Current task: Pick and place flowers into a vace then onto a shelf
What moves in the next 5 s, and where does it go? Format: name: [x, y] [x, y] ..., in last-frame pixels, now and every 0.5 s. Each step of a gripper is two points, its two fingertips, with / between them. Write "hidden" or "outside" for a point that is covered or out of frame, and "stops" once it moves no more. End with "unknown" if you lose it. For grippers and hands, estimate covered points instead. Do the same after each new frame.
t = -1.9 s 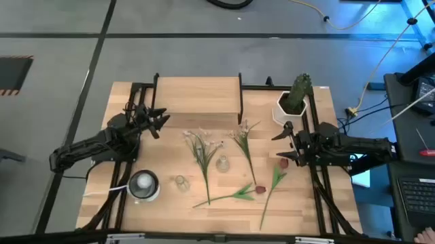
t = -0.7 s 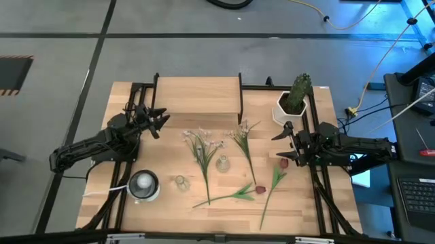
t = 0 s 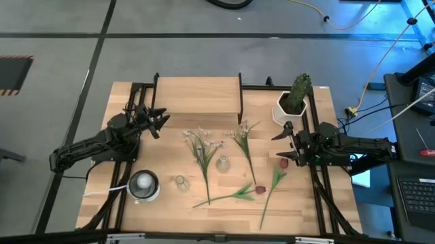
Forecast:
small white flower sprig: [245, 144] [245, 144] [245, 144] [245, 144] [245, 144] [245, 144] [246, 143] [242, 137] [235, 129] [228, 121] [219, 125]
robot's right gripper: [277, 154]/[272, 140] [276, 152]/[271, 139] [267, 138]/[266, 128] [248, 143]/[257, 137] [241, 153]/[250, 147] [240, 155]/[250, 149] [246, 154]/[251, 151] [249, 152]/[249, 152] [237, 140]/[237, 140] [231, 125]/[231, 125] [219, 137]/[219, 137]

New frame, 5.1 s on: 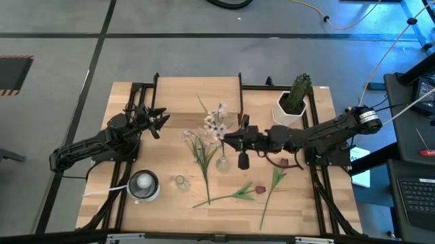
small white flower sprig: [217, 127] [220, 127] [224, 126] [216, 134] [212, 139] [213, 140] [215, 143] [217, 146] stops
robot's right gripper: [219, 138]/[219, 138] [222, 138]/[222, 138] [225, 140]/[225, 139] [220, 148]/[220, 147] [218, 152]/[218, 151] [218, 152]/[218, 151] [217, 156]/[218, 151] [221, 160]/[222, 156] [229, 162]/[231, 155] [245, 186]/[248, 181] [267, 191]/[275, 190]

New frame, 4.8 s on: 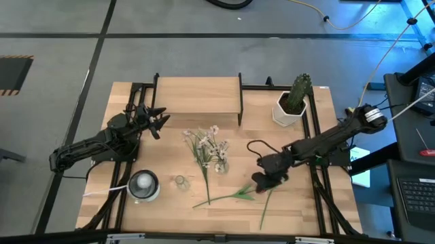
red tulip: [275, 182] [275, 182] [275, 182] [275, 182] [276, 182] [280, 185] [275, 180] [266, 158] [259, 129] [231, 125] [244, 119]
robot's right gripper: [258, 193]/[265, 191] [281, 177]/[290, 176] [280, 171]/[289, 172] [279, 172]/[288, 173] [279, 173]/[285, 174] [282, 173]/[284, 173] [274, 170]/[274, 170] [254, 139]/[254, 139] [257, 115]/[258, 115] [227, 120]/[227, 120] [238, 114]/[238, 114]

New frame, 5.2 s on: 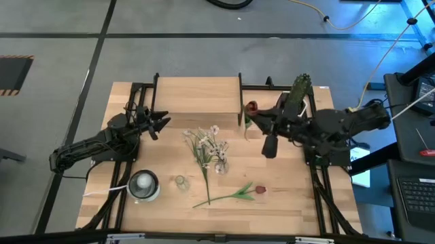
red tulip: [249, 116] [255, 131] [254, 134] [245, 138] [237, 142] [234, 146] [230, 150] [227, 152] [227, 153] stops
robot's right gripper: [246, 114]/[246, 114] [259, 125]/[259, 124] [258, 127]/[258, 127] [249, 131]/[249, 131] [236, 139]/[236, 139] [234, 142]/[234, 142] [230, 146]/[230, 146] [227, 149]/[227, 148] [227, 151]/[228, 145] [230, 152]/[232, 141] [235, 152]/[237, 141]

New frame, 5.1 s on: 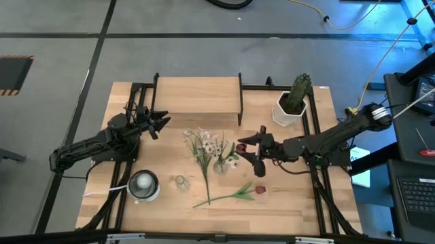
small white flower sprig: [216, 148] [216, 148] [216, 148] [216, 148] [216, 148] [215, 147] [220, 136] [226, 69] [223, 64] [220, 60] [219, 57]
red tulip: [231, 154] [231, 155] [231, 155] [231, 155] [229, 152] [229, 150] [235, 137] [242, 75] [237, 69] [232, 63] [230, 61]
clear glass vase: [220, 167] [220, 167] [220, 167] [220, 167] [220, 167] [220, 167] [219, 157] [224, 97] [223, 91] [223, 85] [223, 83]
robot's right gripper: [236, 152]/[238, 142] [242, 155]/[245, 145] [233, 164]/[235, 154] [225, 169]/[228, 159] [216, 167]/[218, 156] [216, 164]/[217, 159] [211, 154]/[212, 150] [220, 89]/[223, 85] [218, 77]/[220, 74] [216, 74]/[219, 71] [219, 76]/[222, 73]

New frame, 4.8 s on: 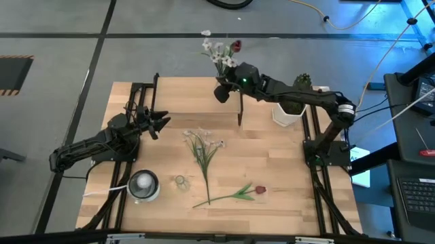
red tulip: [228, 60] [231, 63] [234, 66] stops
clear glass vase: [222, 82] [224, 85] [226, 88] stops
robot's left gripper: [168, 112]/[171, 118] [169, 113]/[171, 118] [169, 113]/[171, 118] [169, 113]/[171, 118] [169, 113]/[171, 118] [169, 113]/[171, 118] [169, 113]/[171, 118] [169, 112]/[171, 118] [168, 112]/[170, 117] [168, 109]/[168, 116] [195, 125]/[196, 134]
robot's right gripper: [216, 77]/[219, 74] [220, 78]/[223, 75] [221, 81]/[224, 78] [219, 83]/[226, 77] [219, 86]/[229, 75] [219, 88]/[231, 77] [227, 102]/[238, 90] [235, 135]/[243, 118] [229, 149]/[234, 130] [243, 146]/[244, 128] [254, 143]/[256, 125]

